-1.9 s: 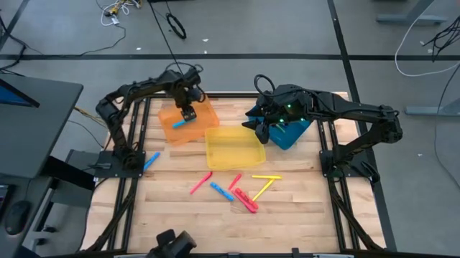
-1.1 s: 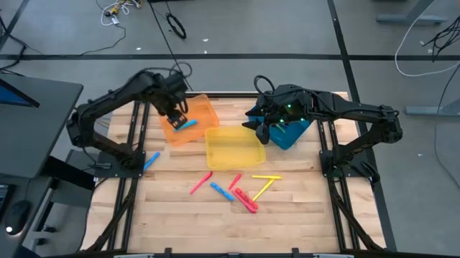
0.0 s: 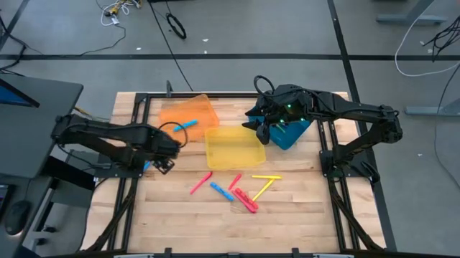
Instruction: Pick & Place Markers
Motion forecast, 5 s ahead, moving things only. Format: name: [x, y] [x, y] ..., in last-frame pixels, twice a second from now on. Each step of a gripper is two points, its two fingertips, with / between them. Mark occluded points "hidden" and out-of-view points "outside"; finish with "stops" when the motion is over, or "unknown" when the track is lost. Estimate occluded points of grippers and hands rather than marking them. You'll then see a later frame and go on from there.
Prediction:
blue marker: [151, 162] [151, 162] [151, 162] [151, 162] [151, 162] [152, 163] [152, 167] [167, 165] hidden hidden hidden
robot's left gripper: [153, 156]/[159, 161] [146, 154]/[151, 160] [155, 147]/[162, 151] [157, 146]/[164, 150] [152, 156]/[159, 160] [153, 160]/[159, 164] [157, 163]/[159, 165] [168, 162]/[170, 164] [196, 137]/[198, 140] [200, 118]/[202, 121] [188, 96]/[190, 99]

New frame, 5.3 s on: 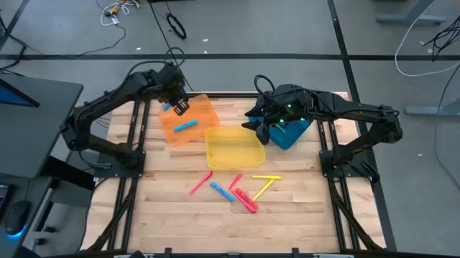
blue marker: [175, 102] [170, 113] [175, 113] [181, 116] [184, 118] [184, 119] [183, 121] [184, 119] [182, 115] hidden hidden
robot's left gripper: [177, 95]/[179, 98] [176, 109]/[177, 111] [181, 109]/[183, 111] [186, 114]/[187, 116] [190, 115]/[191, 118] [188, 118]/[189, 120] [188, 118]/[190, 121] [187, 117]/[189, 121] [180, 112]/[183, 117] [185, 130]/[186, 133] [187, 149]/[188, 152]

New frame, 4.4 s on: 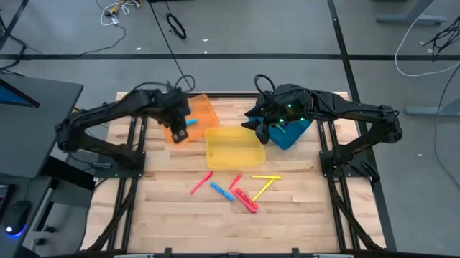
robot's left gripper: [183, 125]/[184, 129] [188, 145]/[189, 148] [187, 160]/[187, 163] [187, 155]/[187, 158] [188, 148]/[188, 151] [187, 146]/[187, 149] [184, 162]/[184, 165] [181, 169]/[182, 172] stops
robot's right gripper: [242, 125]/[245, 116] [242, 129]/[245, 119] [244, 146]/[246, 136] [255, 171]/[257, 160] [251, 187]/[253, 179] [248, 194]/[253, 188] [240, 199]/[249, 190] [242, 202]/[249, 193] [244, 202]/[250, 194] [245, 198]/[247, 195] [242, 199]/[245, 195]

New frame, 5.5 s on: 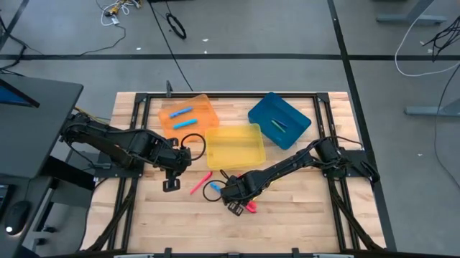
red marker: [245, 198] [247, 196] [248, 196] [248, 196] [249, 197] [252, 194] [252, 186] [252, 177] [236, 160] [228, 150] [227, 147]
robot's left gripper: [182, 169]/[182, 172] [182, 169]/[182, 172] [182, 168]/[182, 171] [182, 168]/[183, 171] [183, 168]/[183, 171] [183, 168]/[183, 171] [183, 168]/[183, 171] [183, 168]/[183, 171] [201, 166]/[201, 169] [220, 156]/[220, 159] [224, 148]/[224, 151]
robot's right gripper: [242, 199]/[244, 196] [246, 197]/[247, 196] [244, 198]/[246, 195] [241, 197]/[247, 189] [244, 196]/[248, 190] [246, 195]/[247, 193] [246, 196]/[247, 194] [245, 176]/[247, 174] [233, 158]/[234, 156] [224, 146]/[225, 144] [224, 143]/[226, 140]

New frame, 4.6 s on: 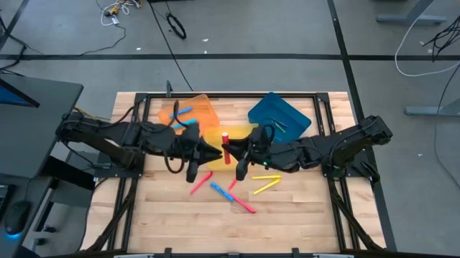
red marker: [226, 148] [227, 147] [228, 145] [228, 144] [228, 143] [227, 140] [227, 138] [226, 138] [225, 138] [224, 137] [207, 133]
robot's left gripper: [222, 154]/[222, 157] [225, 149]/[225, 152] [226, 150]/[225, 154] [226, 146]/[224, 159] [227, 147]/[224, 160] [228, 142]/[226, 155] [228, 137]/[227, 150] [231, 141]/[230, 150] [231, 141]/[231, 145] [230, 141]/[230, 145] [219, 138]/[219, 143]
robot's right gripper: [223, 144]/[224, 142] [224, 142]/[225, 140] [224, 140]/[225, 137] [224, 139]/[225, 137] [224, 137]/[225, 134] [224, 135]/[226, 132] [223, 135]/[224, 132] [222, 134]/[224, 132] [222, 135]/[223, 132] [222, 139]/[225, 130] [243, 144]/[248, 131]

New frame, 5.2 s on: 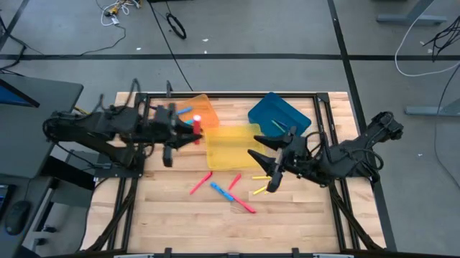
red marker: [197, 130] [190, 112] [183, 94] [176, 84] [179, 97] [181, 110] [183, 122] [184, 127] [185, 130] stops
robot's left gripper: [204, 131]/[204, 136] [189, 111]/[190, 115] [183, 95]/[185, 99] [173, 86]/[174, 90] [177, 99]/[178, 102] [179, 112]/[180, 115] [181, 124]/[182, 127] [182, 129]/[183, 131] [183, 128]/[184, 133] [182, 118]/[183, 125] [178, 111]/[180, 119]
robot's right gripper: [248, 150]/[254, 137] [245, 148]/[251, 137] [242, 143]/[247, 132] [241, 142]/[247, 132] [241, 141]/[247, 131] [240, 137]/[247, 128] stops

